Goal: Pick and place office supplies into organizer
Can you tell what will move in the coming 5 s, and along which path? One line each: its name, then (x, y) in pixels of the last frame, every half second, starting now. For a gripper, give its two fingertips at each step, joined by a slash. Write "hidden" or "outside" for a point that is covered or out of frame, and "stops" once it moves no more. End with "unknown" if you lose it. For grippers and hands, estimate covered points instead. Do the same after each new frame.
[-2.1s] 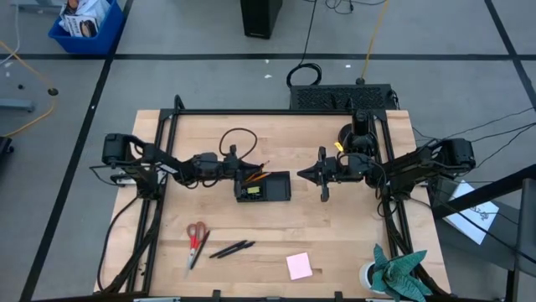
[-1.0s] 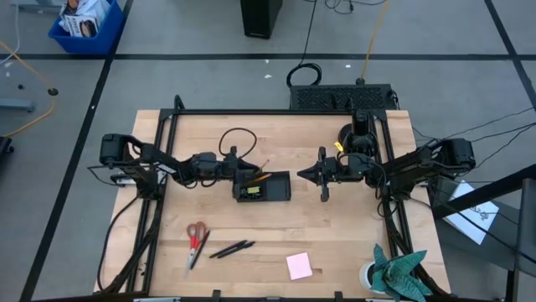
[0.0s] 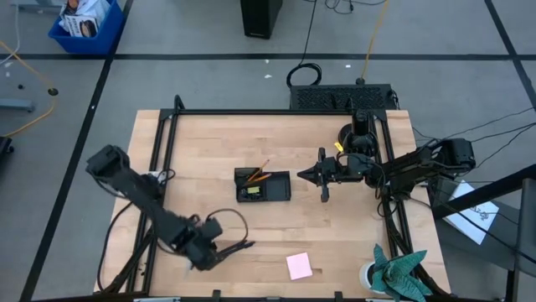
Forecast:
black pen: (200, 250) hidden hidden hidden (204, 253) (204, 253) (203, 252) (202, 252) hidden (242, 183) (245, 177)
robot's left gripper: (213, 240)/(216, 247) (201, 243)/(206, 249) (198, 247)/(203, 252) (201, 248)/(206, 253) (206, 240)/(211, 245) (210, 233)/(215, 238) (214, 237)/(215, 238) (221, 231)/(222, 232) (249, 205)/(249, 206) (259, 178)/(260, 179) (254, 168)/(254, 168)

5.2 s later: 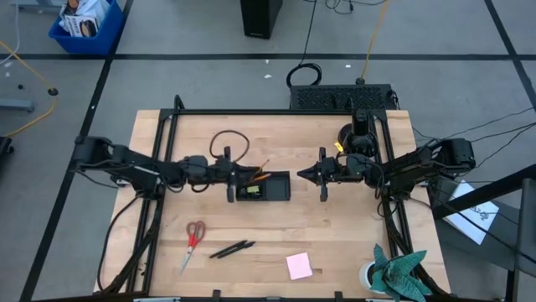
robot's left gripper: (255, 171)/(256, 172) (257, 172)/(257, 173) (263, 169)/(263, 170) (254, 166)/(254, 167) (251, 171)/(252, 172) (251, 168)/(252, 173) (250, 181)/(250, 187) (237, 225)/(238, 230) (237, 237)/(239, 246) (239, 241)/(240, 250) (232, 239)/(233, 246)

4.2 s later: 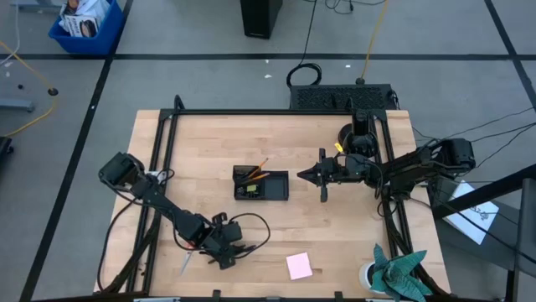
black pen: (227, 254) hidden hidden hidden (230, 239) (239, 217) (245, 184) (250, 168) stops
robot's left gripper: (237, 238)/(239, 247) (237, 243)/(238, 253) (229, 235)/(231, 240) (229, 233)/(230, 237) (240, 231)/(240, 232) (256, 211)/(256, 212) (254, 178)/(254, 179) (259, 161)/(259, 161) (256, 164)/(256, 165) (253, 170)/(253, 171) (253, 170)/(253, 172)

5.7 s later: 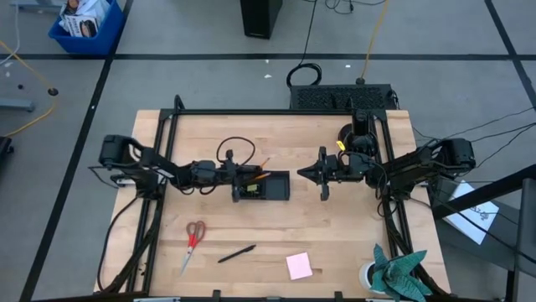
robot's left gripper: (256, 173)/(257, 174) (258, 175)/(258, 177) (257, 173)/(259, 181) (263, 178)/(263, 187) (254, 244)/(254, 253) (244, 242)/(246, 255) (243, 242)/(244, 249) (239, 233)/(240, 235) (241, 231)/(243, 233) (244, 229)/(244, 230) (258, 219)/(258, 219)

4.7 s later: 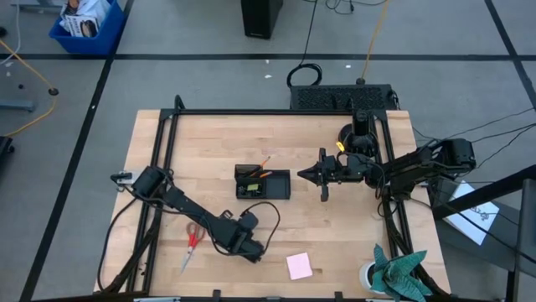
robot's left gripper: (246, 226)/(247, 226) (262, 217)/(263, 217) (261, 222)/(262, 223) (256, 219)/(262, 227) (258, 213)/(264, 221) (248, 225)/(253, 233) (240, 244)/(241, 245) (246, 234)/(249, 243) (258, 209)/(264, 220) (260, 211)/(266, 221) (260, 216)/(263, 222)

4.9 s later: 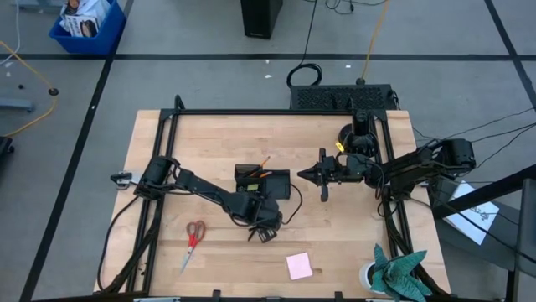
black pen: (257, 221) (259, 224) (257, 228) (254, 203) (245, 178) (253, 172) stops
robot's left gripper: (260, 214)/(264, 223) (262, 220)/(263, 220) (271, 220)/(271, 221) (260, 199)/(260, 200) (252, 181)/(252, 182) (258, 168)/(258, 170) (258, 170)/(257, 172) (255, 167)/(255, 169) (253, 167)/(253, 168) (253, 164)/(254, 171) (253, 161)/(254, 170)

